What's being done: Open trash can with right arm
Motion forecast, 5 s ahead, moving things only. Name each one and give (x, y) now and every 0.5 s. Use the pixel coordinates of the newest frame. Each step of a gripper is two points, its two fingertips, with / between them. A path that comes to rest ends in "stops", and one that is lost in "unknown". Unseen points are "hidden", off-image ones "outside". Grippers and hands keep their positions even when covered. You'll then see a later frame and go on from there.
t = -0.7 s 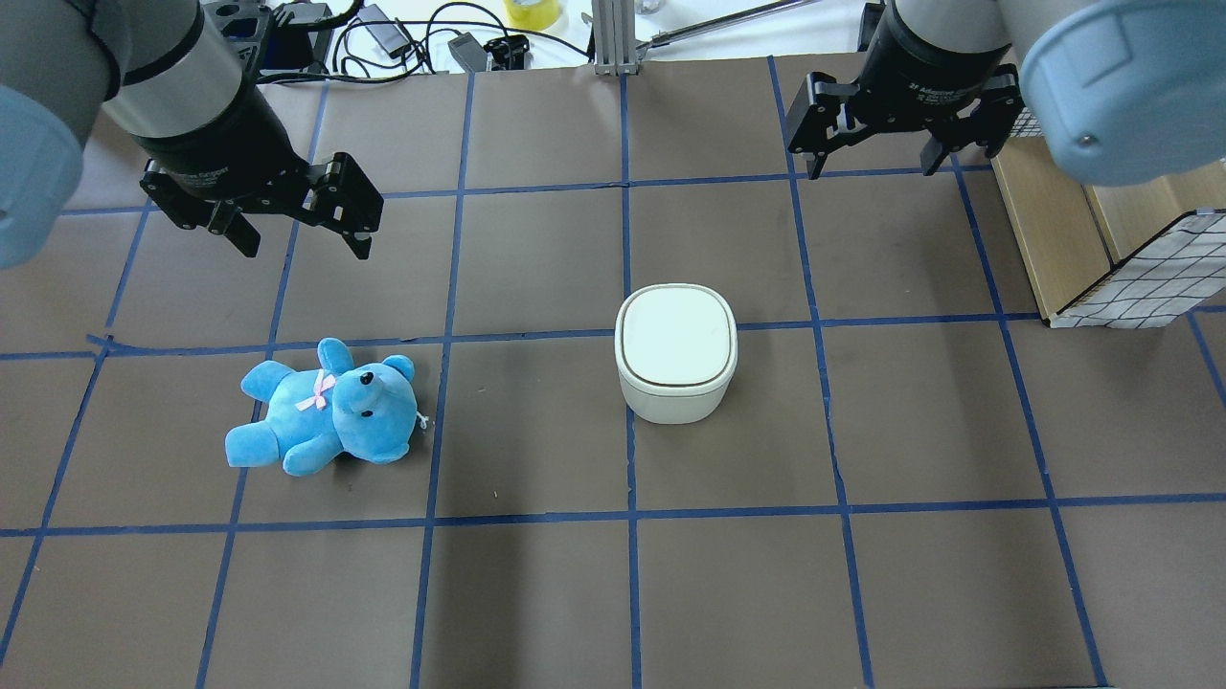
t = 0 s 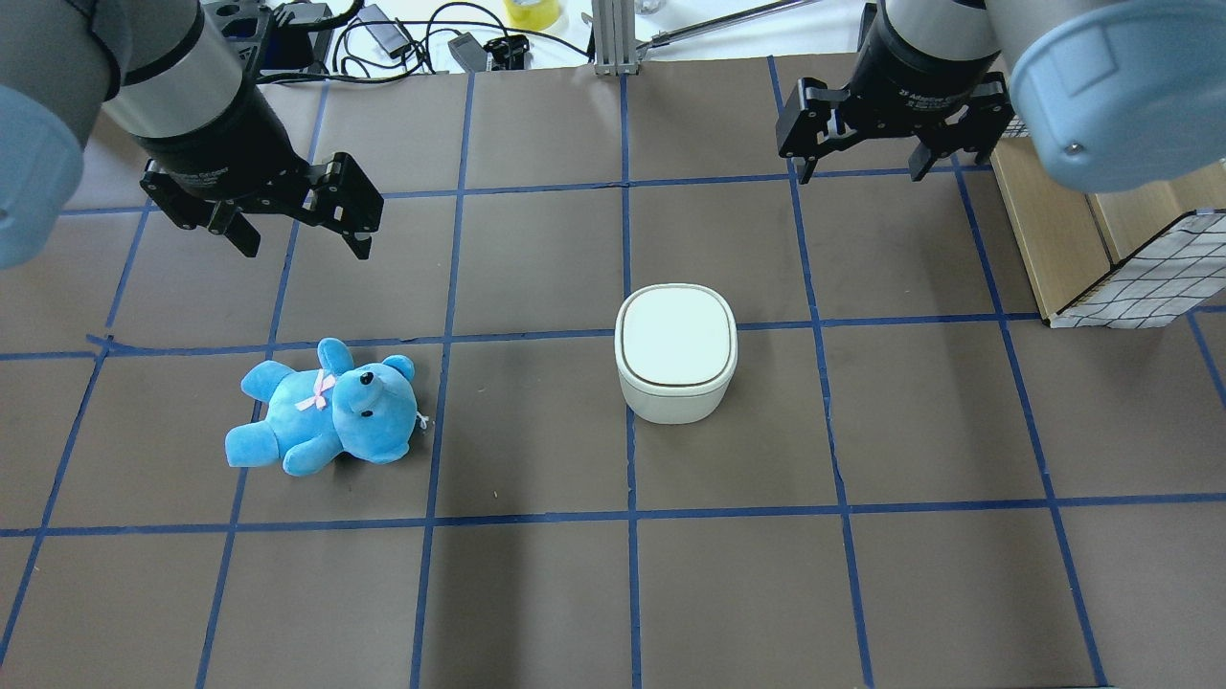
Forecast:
robot's right gripper: (807, 174)/(912, 172) (794, 171)/(898, 171) (796, 173)/(892, 174) (816, 211)/(847, 211) (748, 264)/(749, 264) (715, 295)/(715, 295) (716, 324)/(716, 324) (716, 330)/(716, 330) (714, 333)/(715, 333) (715, 325)/(715, 325) (723, 295)/(724, 295)

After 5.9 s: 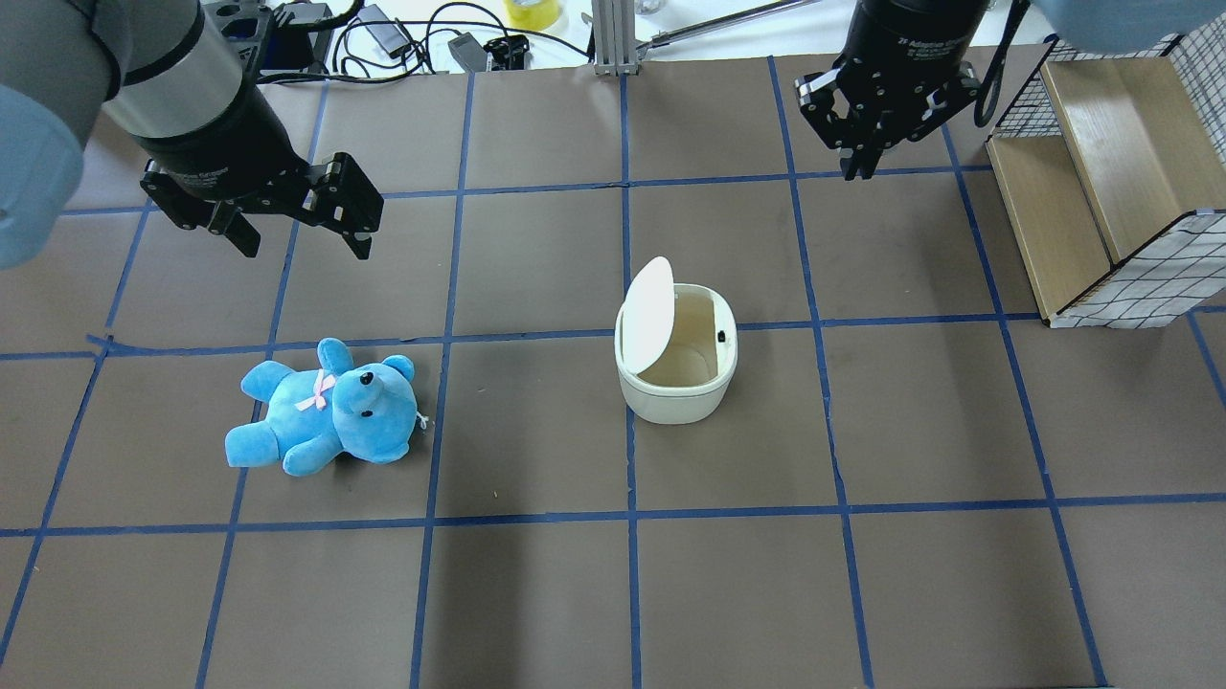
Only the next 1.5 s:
robot's right gripper: (850, 170)/(867, 169) (829, 118)/(917, 107) (815, 99)/(921, 86) (812, 99)/(916, 87)

